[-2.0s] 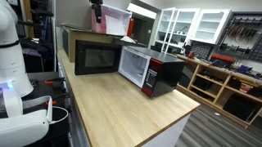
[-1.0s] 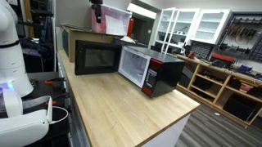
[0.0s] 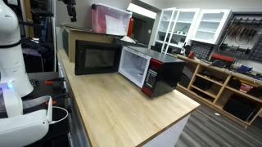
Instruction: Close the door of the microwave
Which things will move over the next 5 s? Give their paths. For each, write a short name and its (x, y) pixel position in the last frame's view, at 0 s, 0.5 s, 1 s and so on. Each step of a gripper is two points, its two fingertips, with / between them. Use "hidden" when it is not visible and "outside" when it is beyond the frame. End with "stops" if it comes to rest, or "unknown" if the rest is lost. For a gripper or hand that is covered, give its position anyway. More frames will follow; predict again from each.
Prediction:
red and black microwave door: (98, 58) (98, 58) (98, 58) (98, 58) (99, 59) (99, 59) (100, 60) (101, 60) (102, 61) (106, 63) (113, 66)
gripper: (74, 22)/(76, 21) (66, 29)/(72, 28) (73, 35)/(81, 34) (77, 42)/(87, 42) (80, 45)/(91, 45) (82, 46)/(93, 47) (84, 47)/(95, 48) (87, 48)/(98, 49) (89, 51)/(100, 52) (96, 52)/(105, 52) (102, 53)/(108, 54)

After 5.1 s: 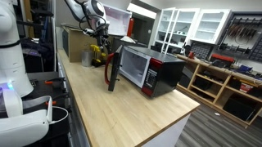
red and black microwave door: (115, 67) (123, 67) (122, 67) (122, 67) (122, 67) (122, 67) (122, 67) (124, 67) (126, 67) (128, 67) (130, 66)
gripper: (103, 53)/(109, 54) (108, 53)/(113, 54) (109, 53)/(114, 54) (108, 53)/(114, 54) (103, 57)/(107, 58) (112, 63)/(112, 63) (118, 64)/(118, 64) (125, 65)/(125, 65) (132, 65)/(132, 65) (138, 64)/(138, 64) (138, 64)/(138, 64)

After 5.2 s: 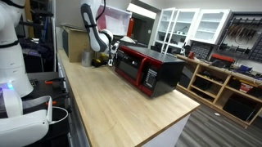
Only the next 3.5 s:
gripper: (136, 65)/(136, 65) (128, 65)/(127, 65) (116, 66)/(120, 65) (107, 63)/(116, 63) (101, 62)/(112, 64) (97, 57)/(109, 60) (100, 49)/(111, 53) (101, 46)/(113, 50)

